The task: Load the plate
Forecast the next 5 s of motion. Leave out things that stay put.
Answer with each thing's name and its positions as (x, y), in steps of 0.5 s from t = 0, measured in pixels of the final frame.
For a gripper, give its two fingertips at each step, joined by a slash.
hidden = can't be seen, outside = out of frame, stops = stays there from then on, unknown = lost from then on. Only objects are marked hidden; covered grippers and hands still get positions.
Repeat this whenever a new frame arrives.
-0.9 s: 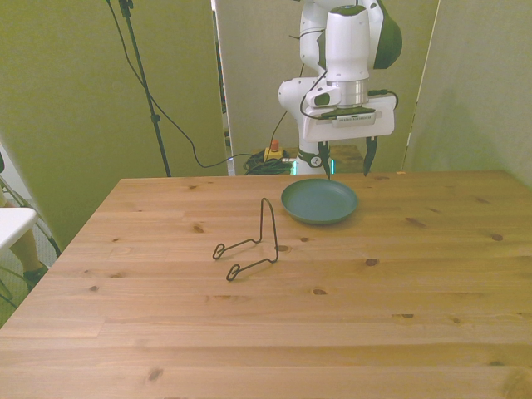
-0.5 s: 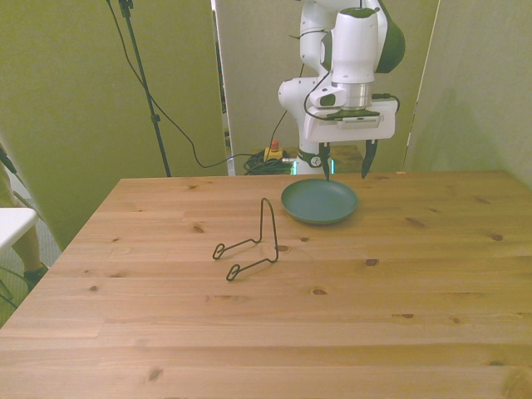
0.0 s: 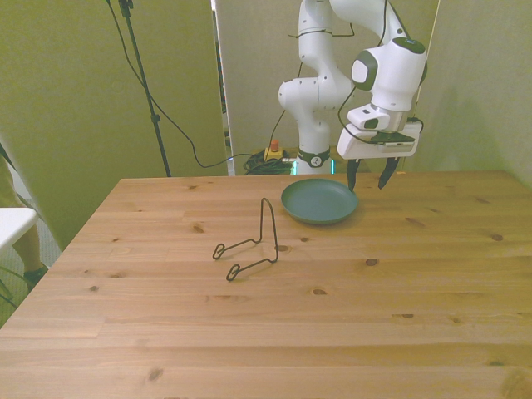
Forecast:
teal plate: (319, 201) (319, 201) (319, 201) (319, 201) (315, 202) (303, 205) (294, 205) (302, 183) (306, 136) (299, 120) (284, 125)
robot gripper: (351, 192)/(380, 189) (347, 193)/(371, 193) (332, 190)/(354, 193) (330, 193)/(349, 193) (328, 196)/(342, 194) (325, 199)/(330, 198) (323, 196)/(327, 195) (333, 170)/(337, 168) (337, 117)/(342, 114) (328, 95)/(332, 92) (311, 93)/(315, 91)

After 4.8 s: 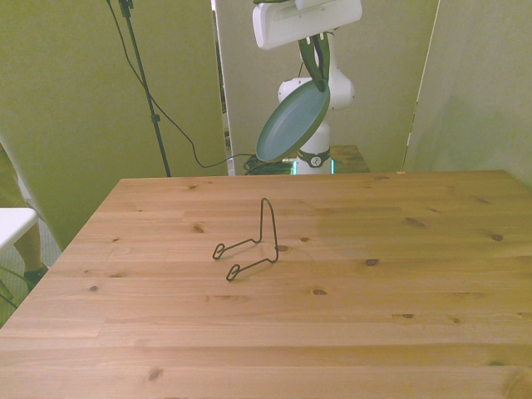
teal plate: (293, 121) (275, 129) (257, 136) (248, 149) (246, 165) (247, 185) (251, 199) (256, 213) (256, 219) (253, 220) (250, 221)
robot gripper: (322, 91)/(326, 89) (300, 94)/(305, 92) (279, 97)/(284, 95) (265, 106)/(271, 105) (259, 121)/(265, 119) (258, 142)/(263, 140) (260, 158)/(266, 155) (265, 172)/(271, 170) (265, 179)/(272, 176) (265, 183)/(272, 177) (252, 171)/(267, 158)

